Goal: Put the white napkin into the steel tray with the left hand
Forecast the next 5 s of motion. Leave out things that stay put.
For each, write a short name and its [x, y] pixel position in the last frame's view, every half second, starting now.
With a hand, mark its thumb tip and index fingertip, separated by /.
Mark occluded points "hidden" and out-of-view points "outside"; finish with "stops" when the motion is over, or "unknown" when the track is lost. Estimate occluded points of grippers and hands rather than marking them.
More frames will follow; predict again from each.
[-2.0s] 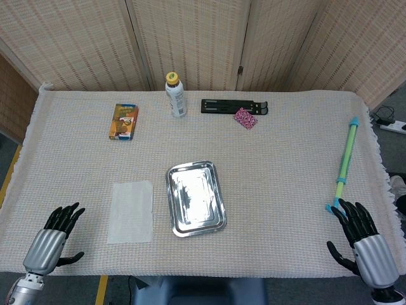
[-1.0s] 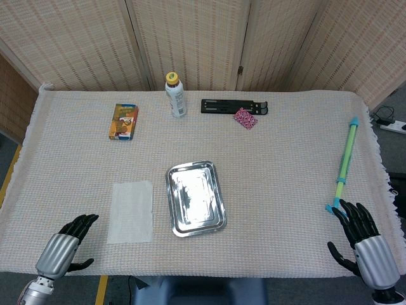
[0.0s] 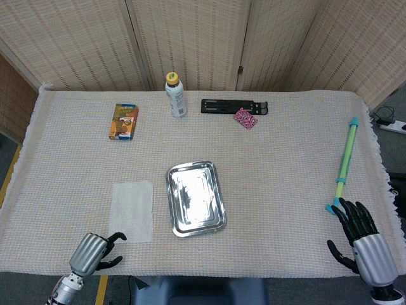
white napkin: [131, 212] [131, 212] [131, 212] [131, 212] [131, 211] [131, 210] [128, 205] [123, 196] [150, 195] [179, 200] [195, 203]
left robot hand: [122, 257]/[126, 239] [122, 253]/[126, 235] [123, 248]/[127, 229] [122, 246]/[127, 228] [121, 243]/[126, 230] [121, 238]/[126, 230] [120, 230]/[125, 226] [116, 220]/[121, 217] [142, 219]/[146, 216] [170, 221]/[174, 218] [187, 223]/[192, 218]
right robot hand: [329, 241]/[332, 206] [329, 238]/[333, 203] [330, 236]/[333, 201] [329, 236]/[333, 201] [329, 235]/[333, 200] [329, 235]/[332, 200] [329, 235]/[332, 200] [330, 236]/[333, 201] [337, 238]/[345, 202] [346, 239]/[358, 203] [353, 237]/[368, 201]

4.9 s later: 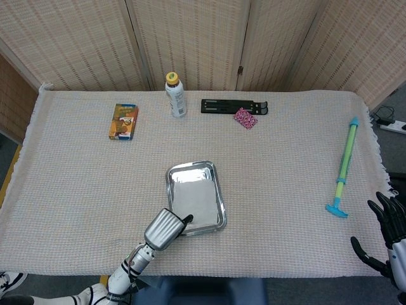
left robot hand: [187, 224]/[192, 220] [187, 220]/[193, 212] [187, 227]/[198, 209] [191, 232]/[204, 211] [183, 233]/[194, 221] [175, 233]/[183, 225] [174, 232]/[182, 223] [176, 232]/[184, 225] [181, 233]/[186, 227] [182, 232]/[188, 224] [159, 230]/[168, 217]
right robot hand: [353, 237]/[368, 201] [353, 236]/[368, 200] [352, 237]/[368, 201] [352, 238]/[367, 201] [350, 238]/[364, 201] [347, 238]/[361, 201] [347, 236]/[361, 200] [347, 236]/[361, 199] [348, 236]/[362, 199] [348, 237]/[363, 200] [343, 236]/[355, 200]

